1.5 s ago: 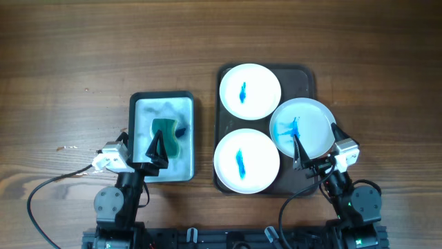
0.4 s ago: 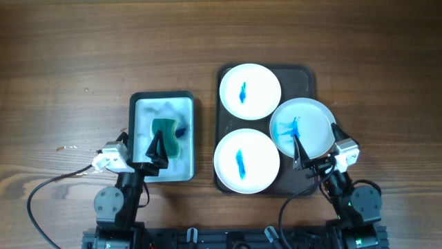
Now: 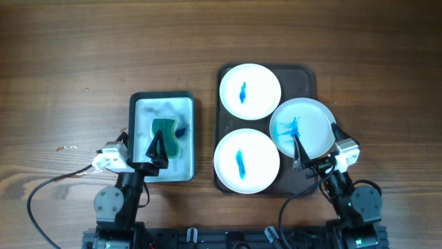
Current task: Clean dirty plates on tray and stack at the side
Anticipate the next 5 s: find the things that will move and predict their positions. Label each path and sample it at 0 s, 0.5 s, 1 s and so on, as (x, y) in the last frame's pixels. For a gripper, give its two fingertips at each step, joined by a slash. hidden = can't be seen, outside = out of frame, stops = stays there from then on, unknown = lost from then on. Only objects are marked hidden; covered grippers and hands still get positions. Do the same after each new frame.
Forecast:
green and yellow sponge: (166, 138) (166, 138) (166, 138) (166, 138) (166, 139) (166, 140) (166, 137) (165, 139) (167, 142) (168, 143) (179, 140)
robot's left gripper: (126, 133)/(158, 131) (128, 129)/(157, 128) (117, 115)/(150, 100) (132, 122)/(164, 105) (156, 141)/(171, 135) (157, 138)/(170, 132) (159, 124)/(167, 121) (150, 128)/(169, 121) (160, 148)/(172, 143) (167, 147)/(167, 147) (163, 130)/(163, 130)
robot's right gripper: (295, 135)/(331, 124) (302, 133)/(341, 117) (294, 109)/(331, 88) (278, 122)/(304, 118) (275, 148)/(298, 146) (273, 147)/(296, 146) (273, 146)/(296, 145) (271, 143)/(301, 142) (271, 162)/(295, 163) (276, 158)/(292, 160) (273, 158)/(278, 159)

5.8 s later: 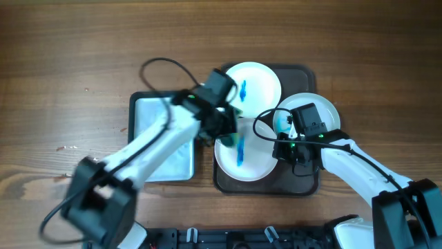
green and yellow sponge: (230, 132) (245, 146) (234, 150) (255, 148) (248, 153) (234, 150) (248, 138) (263, 146) (243, 147) (231, 143) (200, 129)
white plate: (247, 149) (247, 149) (247, 149) (247, 148) (247, 147) (248, 146) (252, 140) stops
pale grey-blue plate: (307, 123) (307, 123) (307, 123) (308, 123) (309, 122) (309, 122) (314, 119) stops
white plate: (251, 90) (251, 90) (251, 90) (252, 89) (253, 89) (254, 87) (258, 80) stops
robot's left gripper: (228, 130)/(229, 130) (253, 149)/(253, 148) (228, 152)/(228, 152) (262, 146)/(263, 146) (253, 161)/(253, 161) (228, 152)/(228, 152) (255, 135)/(255, 135) (271, 148)/(271, 148) (243, 152)/(243, 152) (229, 145)/(229, 145) (202, 124)/(202, 124)

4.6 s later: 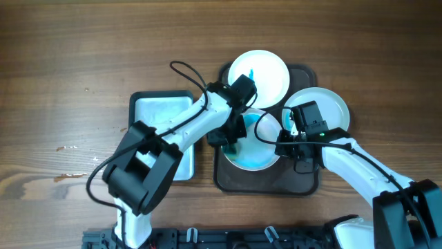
green and yellow sponge: (230, 142) (193, 126) (168, 137) (169, 136) (169, 136) (169, 136) (169, 136) hidden hidden hidden (169, 136)
white plate: (251, 140) (251, 140) (254, 146) (249, 117) (195, 104) (173, 83) (172, 86) (165, 88) (170, 80) (171, 90) (180, 97)
robot's left gripper: (228, 142)/(228, 142) (187, 121)/(187, 121) (162, 139)/(170, 135) (129, 136)/(154, 117) (104, 149)/(130, 121) (102, 151)/(127, 123) stops
robot's right gripper: (281, 148)/(281, 148) (281, 148)/(281, 148) (285, 153)/(285, 153) (280, 114)/(281, 114) (226, 96)/(226, 96) (205, 78)/(205, 78) (194, 75)/(194, 75) (184, 79)/(184, 79) (188, 72)/(188, 72) (187, 77)/(187, 77) (202, 90)/(202, 90)

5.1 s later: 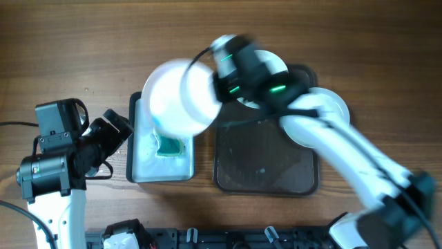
white plate: (182, 98) (338, 67) (384, 106) (374, 117) stops
pale grey-blue plate: (316, 118) (316, 118) (313, 118) (309, 119) (308, 118) (305, 120) (289, 129) (261, 144) stops
robot's left gripper: (102, 151)/(127, 123) (102, 151)/(127, 123) (102, 151)/(127, 123) (102, 151)/(127, 123) (102, 151)/(127, 123) (102, 151)/(127, 123) (102, 151)/(127, 123) (105, 146)/(130, 118) (151, 143)/(176, 130) (168, 149)/(175, 146) (159, 144)/(178, 136)
robot's right gripper: (216, 78)/(216, 78) (406, 82)/(406, 83) (407, 130)/(407, 130) (380, 109)/(394, 124) (333, 108)/(353, 116) (338, 132)/(338, 132) (301, 137)/(302, 137) (290, 134)/(302, 138) (295, 123)/(307, 125) (295, 128)/(307, 131) (295, 128)/(307, 131)

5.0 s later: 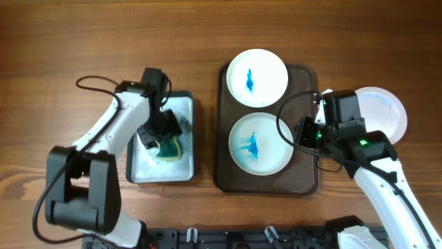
green and yellow sponge: (168, 143) (166, 145) (166, 145) (165, 153) (171, 134) (208, 121) (227, 122) (235, 132) (247, 139) (261, 144) (242, 141)
pale grey-blue plate: (261, 144) (261, 144) (261, 144) (261, 144) (260, 143) (255, 138) (253, 136) stops
tub of soapy water: (161, 136) (161, 136) (161, 136) (161, 143) stops
robot's left gripper: (159, 144)/(178, 136) (164, 133)/(166, 132) (156, 134)/(170, 129) (165, 143)/(165, 143) (164, 118)/(164, 118) (207, 98)/(207, 98) (251, 119)/(251, 119) (239, 127)/(239, 127) (257, 122)/(257, 122) (273, 143)/(273, 143) (235, 135)/(235, 135)
robot's right gripper: (295, 128)/(307, 131) (295, 128)/(307, 131) (295, 128)/(307, 131) (293, 128)/(309, 132) (291, 130)/(302, 132) (282, 133)/(282, 133) (282, 134)/(282, 134) stops

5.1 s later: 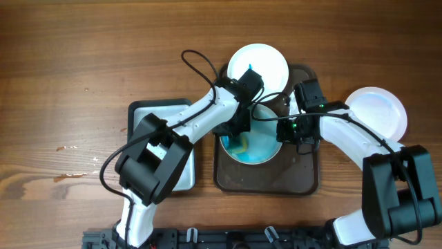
green and yellow sponge: (237, 140) (248, 129) (265, 130) (256, 138) (237, 133) (207, 132) (166, 152) stops
pale grey-blue plate: (251, 133) (254, 128) (255, 127) (254, 129) (252, 129) (252, 129) (252, 128) (232, 123) (186, 112) (171, 101) (175, 97)
robot's left gripper: (230, 131)/(230, 131) (248, 117)/(248, 117) (276, 132)/(276, 132) (245, 135)/(245, 135) (229, 125)/(229, 125) (193, 113)/(194, 113) (161, 147)/(162, 147) (123, 142)/(155, 122) (76, 155)/(103, 122) stops
robot's right gripper: (281, 137)/(281, 137) (284, 135)/(284, 135) (285, 135)/(285, 135) (282, 136)/(282, 136) (282, 136)/(282, 136) (282, 134)/(282, 134) (286, 134)/(287, 134) (266, 116)/(266, 116) (211, 102)/(211, 101) (200, 90)/(200, 90) (201, 90)/(201, 90)

